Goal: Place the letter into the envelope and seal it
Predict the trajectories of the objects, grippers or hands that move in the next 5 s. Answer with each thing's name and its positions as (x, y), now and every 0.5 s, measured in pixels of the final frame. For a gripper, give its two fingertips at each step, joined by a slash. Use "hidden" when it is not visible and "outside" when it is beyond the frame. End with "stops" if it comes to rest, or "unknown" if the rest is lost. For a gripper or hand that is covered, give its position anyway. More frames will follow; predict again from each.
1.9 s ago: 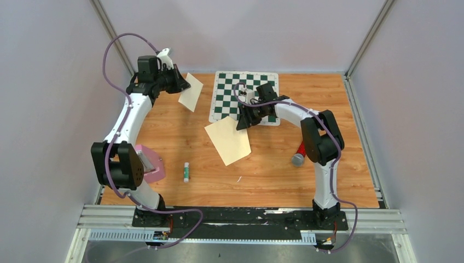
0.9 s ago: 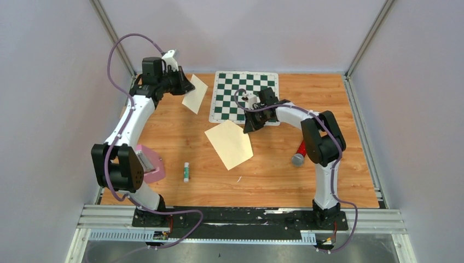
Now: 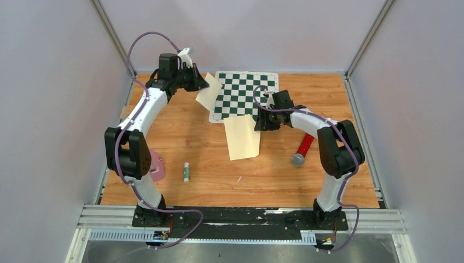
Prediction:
folded cream letter: (209, 92) (218, 66) (219, 57) (219, 58) (220, 59) (218, 57) (217, 56) (224, 67) (238, 86) (251, 106) (258, 118)
robot's left gripper: (209, 85)/(209, 85) (216, 59)/(216, 59) (215, 49)/(215, 49) (216, 50)/(216, 50) (216, 51)/(216, 51) (215, 51)/(215, 51) (212, 49)/(212, 49) (213, 48)/(213, 48) (202, 69)/(211, 65) (207, 116)/(216, 109) (213, 129)/(222, 122)
robot's right gripper: (255, 129)/(263, 129) (249, 70)/(256, 68) (238, 71)/(239, 66) (226, 69)/(227, 62) (223, 68)/(224, 64) (223, 63)/(224, 61) (221, 58)/(222, 57) (221, 56)/(221, 56) (250, 70)/(251, 70) (260, 109)/(260, 109) (262, 115)/(263, 115)

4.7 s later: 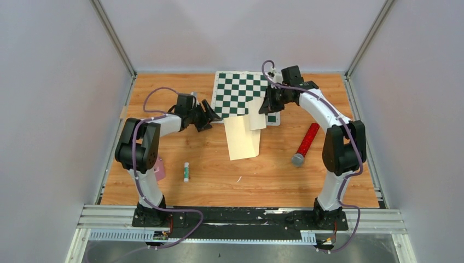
folded cream letter: (257, 113) (260, 121) (257, 121) (253, 126) (252, 128) (251, 130) (251, 135) (249, 134) (248, 134) (248, 136) (253, 136)
robot's left gripper: (212, 126)/(220, 118) (216, 129)/(224, 122) (221, 129)/(228, 123) (225, 129)/(231, 123) stops
robot's right gripper: (260, 112)/(260, 112) (262, 120)/(263, 120) (260, 120)/(261, 120) (257, 125)/(257, 125) (254, 128)/(255, 128) (251, 130)/(252, 130) (253, 136)/(253, 136) (248, 134)/(249, 135) (244, 136)/(245, 136) (243, 134)/(247, 136) (253, 137)/(253, 137)

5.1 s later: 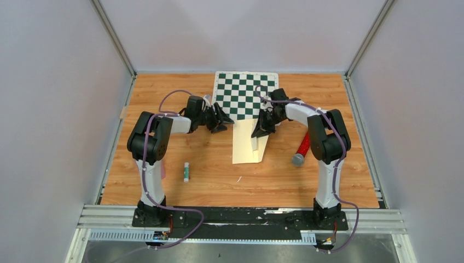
robot's left gripper: (227, 129)/(234, 123) (231, 130)/(236, 126) (233, 129)/(236, 126) (233, 128)/(235, 126) (234, 127)/(234, 127) (233, 128)/(233, 128) (232, 128)/(232, 128) (233, 126)/(233, 126) (233, 125)/(235, 123) (213, 112)/(223, 109) (191, 121)/(204, 124)
robot's right gripper: (252, 137)/(253, 137) (253, 131)/(254, 131) (251, 135)/(251, 135) (251, 137)/(251, 137) (250, 139)/(252, 140) (255, 141)/(256, 142) (252, 143)/(252, 143) (251, 140)/(251, 141) (252, 136)/(254, 137) (261, 118)/(265, 118) (266, 117)/(273, 117)

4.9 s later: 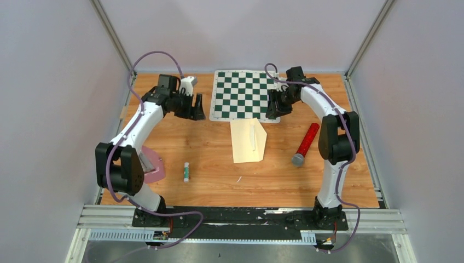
green and white glue stick: (186, 172) (186, 172) (186, 172) (190, 169) (193, 166) (194, 163) (196, 160) (203, 154) (206, 153) (204, 148) (204, 145)
small white glue cap: (186, 180) (186, 180) (186, 180) (196, 173) (200, 169) (202, 165) (202, 165) (208, 159) (209, 160) (203, 154) (202, 152)
robot's left gripper: (192, 116)/(205, 118) (186, 148)/(199, 149) (184, 167)/(195, 165) (188, 173)/(196, 172) (186, 173)/(198, 172) (183, 160)/(195, 156) (190, 160)/(201, 156) (195, 150)/(202, 147) (200, 150)/(206, 149) (205, 139)/(208, 139) (199, 141)/(209, 143)
robot's right gripper: (266, 117)/(273, 117) (266, 122)/(273, 122) (265, 122)/(273, 122) (260, 123)/(267, 123) (262, 128)/(269, 128) (263, 127)/(271, 127) (262, 129)/(270, 128) (262, 127)/(270, 126) (262, 125)/(269, 125) (265, 123)/(272, 122) (267, 120)/(275, 118)

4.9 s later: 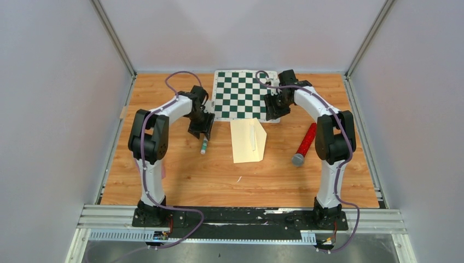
green and white glue stick: (204, 145) (203, 143) (211, 131) (227, 99) (230, 98) (231, 97) (232, 97) (233, 97) (233, 97) (231, 104) (229, 111)
small white glue cap: (203, 152) (202, 148) (215, 126) (231, 95) (235, 95) (237, 94) (237, 94) (238, 94) (239, 94) (256, 92) (282, 110)
robot's left gripper: (200, 138)/(210, 139) (198, 150)/(203, 151) (209, 141)/(209, 141) (225, 103)/(225, 103) (229, 106)/(229, 106) (230, 103)/(230, 103) (229, 104)/(229, 104) (231, 104)/(231, 104) (231, 104)/(231, 104) (227, 113)/(227, 113) (224, 120)/(224, 120)
robot's right gripper: (267, 120)/(275, 118) (267, 116)/(275, 114) (262, 104)/(269, 102) (246, 92)/(250, 88) (241, 94)/(246, 90) (239, 95)/(242, 93) (238, 95)/(241, 94) (238, 96)/(240, 95) (239, 95)/(241, 95) (257, 88)/(259, 87) (280, 114)/(283, 113)

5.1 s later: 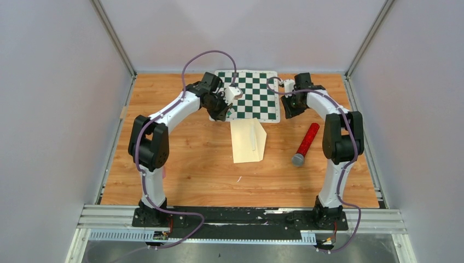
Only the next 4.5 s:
green and white glue stick: (229, 112) (229, 112) (229, 110) (230, 89) (241, 53) stops
robot's left gripper: (224, 119)/(224, 119) (224, 119)/(224, 119) (224, 119)/(224, 119) (226, 96)/(226, 96) (241, 61)/(241, 61) (241, 59)/(241, 59) (241, 58)/(241, 58) (243, 61)/(243, 61) (243, 57)/(245, 64) (243, 54)/(244, 59)
robot's right gripper: (286, 118)/(290, 116) (291, 120)/(294, 119) (288, 121)/(297, 119) (293, 89)/(304, 88) (258, 54)/(263, 51) (247, 56)/(249, 51) (241, 50)/(243, 44) (238, 47)/(239, 45) stops

